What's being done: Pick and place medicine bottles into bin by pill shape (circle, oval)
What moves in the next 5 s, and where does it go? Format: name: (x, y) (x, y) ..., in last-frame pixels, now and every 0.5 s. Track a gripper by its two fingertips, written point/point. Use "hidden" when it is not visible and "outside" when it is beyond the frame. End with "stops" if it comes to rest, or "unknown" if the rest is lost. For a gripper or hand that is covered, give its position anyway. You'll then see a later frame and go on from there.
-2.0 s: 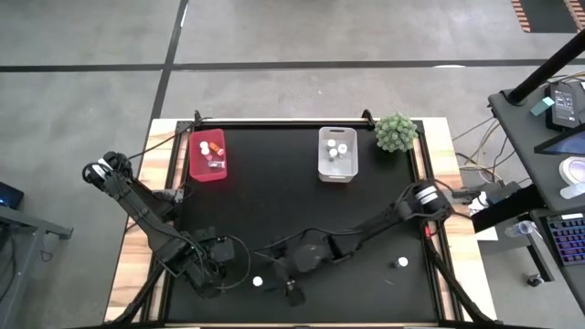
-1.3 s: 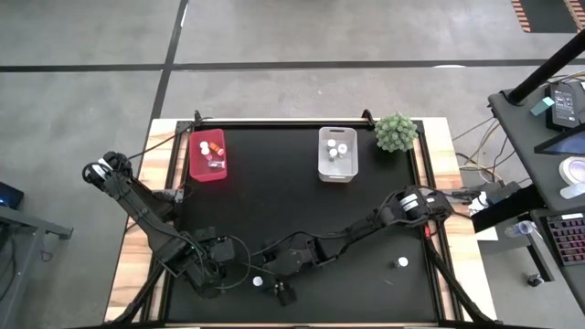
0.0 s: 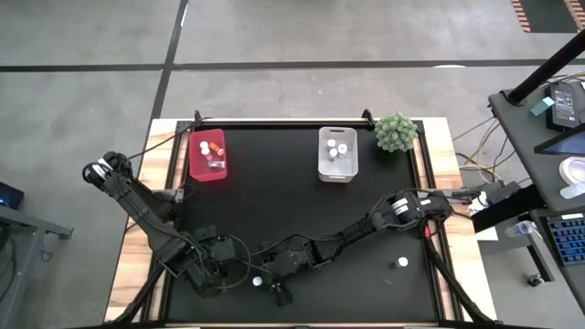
small white-capped medicine bottle: (258, 281) (262, 265) (281, 224) (304, 178) (325, 142) (334, 148) (339, 154) stops
left gripper: (261, 271)/(253, 291) (253, 261)/(248, 282) (246, 235)/(244, 256) (247, 207)/(245, 227) (249, 183)/(247, 202) (249, 179)/(246, 198) stops
right gripper: (257, 286)/(253, 279) (262, 270)/(259, 262) (281, 228)/(278, 220) (302, 183)/(303, 175) (322, 147)/(325, 138) (331, 152)/(334, 145) (337, 158)/(339, 150) (331, 159)/(334, 152) stops

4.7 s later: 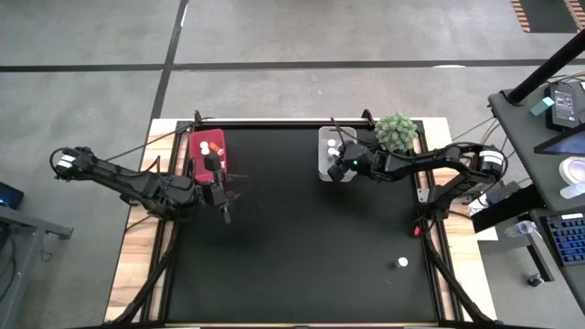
left gripper: (250, 176)/(245, 195) (250, 176)/(245, 195) (251, 180)/(247, 197) (254, 183)/(250, 201) (256, 187)/(253, 204) (270, 217)/(267, 230) (275, 226)/(272, 238) stops
right gripper: (333, 162)/(336, 150) (333, 163)/(337, 149) (336, 174)/(339, 160) (341, 188)/(341, 173) (346, 202)/(344, 186) (372, 250)/(365, 236) (397, 264)/(386, 251) (404, 265)/(391, 253) (405, 267)/(392, 255) stops

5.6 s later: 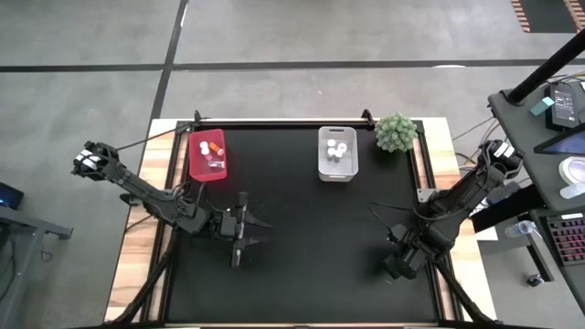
small white-capped medicine bottle: hidden hidden hidden hidden (344, 210) (338, 172) (335, 149) hidden hidden hidden hidden
right gripper: (401, 267)/(395, 260) (401, 267)/(395, 261) (396, 266)/(390, 260) (375, 252)/(370, 245) (346, 215)/(342, 207) (337, 177)/(337, 169) (335, 156)/(337, 148) (340, 161)/(342, 153) (341, 165)/(344, 156) (340, 167)/(344, 154) (338, 163)/(342, 149)

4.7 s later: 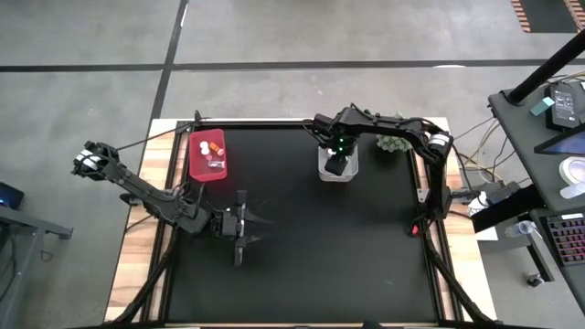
left gripper: (274, 223)/(272, 235) (274, 219)/(272, 231) (272, 217)/(270, 229) (257, 207)/(255, 220) (233, 188)/(232, 199) (221, 181)/(221, 192) (222, 182)/(223, 191) stops
right gripper: (340, 167)/(345, 154) (336, 160)/(340, 145) (339, 187)/(339, 169) (348, 203)/(349, 183) (369, 200)/(369, 181) (388, 199)/(384, 179) (390, 199)/(386, 180) (378, 197)/(379, 182) (377, 196)/(377, 182) (375, 197)/(375, 183) (370, 202)/(369, 189)

